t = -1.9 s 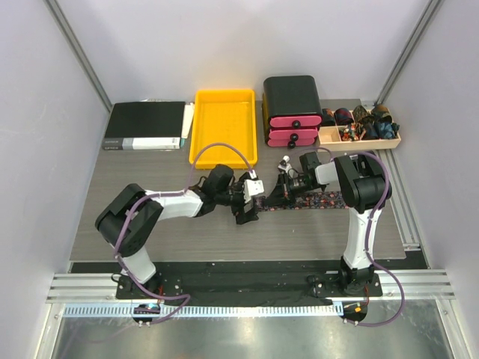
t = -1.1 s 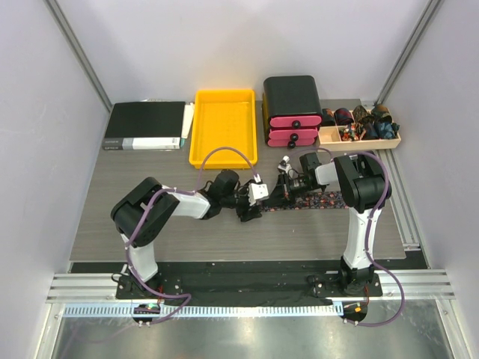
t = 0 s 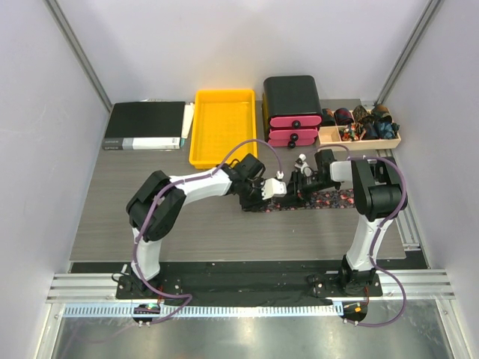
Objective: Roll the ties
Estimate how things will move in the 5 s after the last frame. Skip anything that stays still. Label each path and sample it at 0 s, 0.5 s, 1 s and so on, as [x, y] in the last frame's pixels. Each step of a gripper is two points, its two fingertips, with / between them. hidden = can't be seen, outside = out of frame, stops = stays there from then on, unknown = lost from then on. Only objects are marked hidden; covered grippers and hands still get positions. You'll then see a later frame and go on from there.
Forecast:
robot's left gripper: [255, 202]/[256, 210] [251, 204]/[252, 212] [250, 204]/[251, 212] [249, 204]/[250, 212] [249, 204]/[250, 212] [249, 204]/[250, 212] [249, 204]/[250, 212] [249, 204]/[250, 211] [237, 201]/[242, 218] [249, 197]/[253, 214] [253, 205]/[254, 210]
robot's right gripper: [278, 202]/[281, 205] [275, 204]/[278, 207] [258, 199]/[261, 203] [257, 202]/[259, 205] [257, 203]/[257, 203] [258, 201]/[261, 205] [258, 206]/[260, 208] stops

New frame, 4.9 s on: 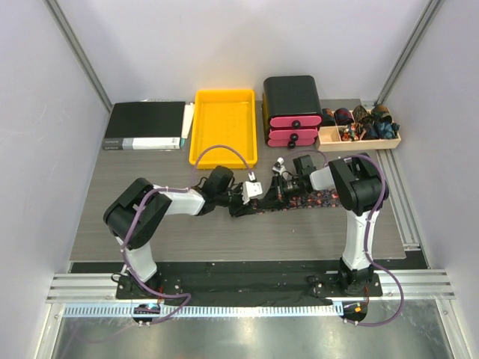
dark floral tie: [310, 200] [311, 200] [311, 200] [311, 200] [311, 200] [312, 201] [314, 204] [317, 205] [318, 205] [315, 206] [314, 206]
robot's left gripper: [253, 205]/[254, 212] [256, 204]/[257, 210] [257, 203]/[257, 209] [249, 199]/[253, 216] [261, 196]/[266, 212] [263, 202]/[265, 209] [261, 202]/[262, 209] [259, 203]/[260, 210] [266, 203]/[267, 210] [262, 204]/[263, 211] [261, 204]/[262, 211]
robot's right gripper: [260, 207]/[260, 207] [269, 199]/[273, 203] [264, 200]/[267, 203] [266, 203]/[267, 204] [268, 204]/[268, 204] [268, 202]/[269, 204] [277, 198]/[280, 202] [278, 193]/[280, 198] [287, 196]/[289, 200] [277, 184]/[278, 189] [276, 193]/[278, 199]

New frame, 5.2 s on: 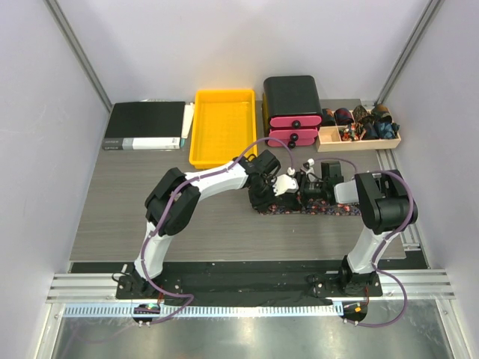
robot's left gripper: [261, 204]/[262, 211] [260, 204]/[262, 211] [244, 200]/[251, 215] [247, 198]/[254, 220] [261, 200]/[267, 221] [271, 203]/[274, 213] stops
robot's right gripper: [274, 197]/[277, 203] [268, 202]/[271, 207] [270, 206]/[270, 206] [274, 209]/[274, 209] [274, 208]/[274, 209] [274, 208]/[274, 208] [271, 204]/[273, 206] [269, 200]/[271, 203] [270, 198]/[271, 200] [272, 196]/[275, 199] [270, 178]/[272, 182]

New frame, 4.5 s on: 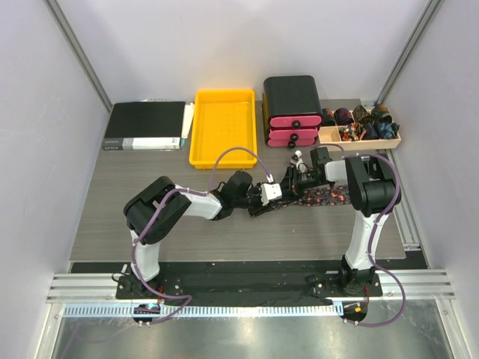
robot's left gripper: [270, 201]/[272, 210] [270, 202]/[272, 210] [269, 203]/[271, 211] [267, 203]/[268, 211] [267, 203]/[268, 211] [267, 203]/[268, 212] [267, 204]/[269, 212] [265, 202]/[267, 212] [253, 207]/[257, 222] [259, 200]/[265, 219] [270, 202]/[272, 208]
robot's right gripper: [272, 196]/[275, 199] [270, 176]/[272, 180] [270, 168]/[270, 174] [288, 188]/[290, 190] [280, 197]/[282, 201] [271, 195]/[274, 198] [270, 199]/[272, 201] [270, 201]/[271, 201] [274, 204]/[274, 204] stops

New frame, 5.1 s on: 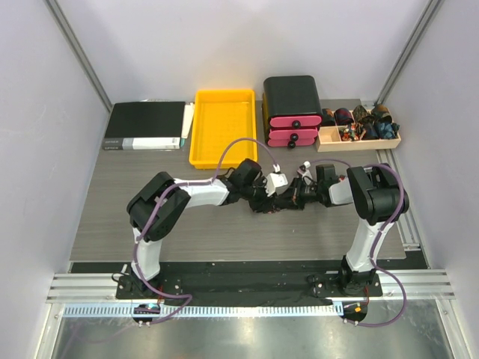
dark floral tie: [306, 195] [302, 206] [302, 206] [302, 206] [302, 206] [302, 206] [302, 206] [302, 205] [302, 205] [300, 204] [298, 204]
robot's left gripper: [269, 202]/[271, 209] [261, 206]/[262, 213] [260, 206]/[261, 213] [260, 206]/[261, 213] [249, 202]/[253, 220] [244, 179]/[251, 205] [259, 199]/[263, 221] [264, 206]/[265, 216] [262, 207]/[263, 215] [260, 207]/[261, 215] [259, 204]/[261, 217]
robot's right gripper: [274, 203]/[274, 204] [282, 188]/[284, 190] [273, 202]/[277, 207] [266, 204]/[268, 207] [269, 207]/[269, 208] [271, 208]/[271, 208] [272, 208]/[272, 208] [272, 208]/[273, 208] [277, 199]/[280, 202] [274, 202]/[278, 207] [271, 207]/[271, 207]

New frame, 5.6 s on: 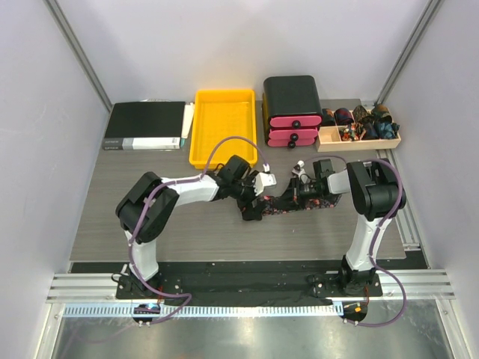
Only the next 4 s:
robot's left gripper: [257, 198]/[262, 218] [266, 204]/[267, 212] [257, 210]/[257, 218] [257, 210]/[258, 217] [255, 205]/[258, 222] [254, 199]/[261, 217] [263, 206]/[265, 215] stops
robot's right gripper: [275, 207]/[275, 207] [275, 207]/[276, 208] [275, 202]/[279, 207] [263, 205]/[267, 209] [265, 208]/[266, 208] [269, 209]/[269, 209] [269, 206]/[271, 208] stops

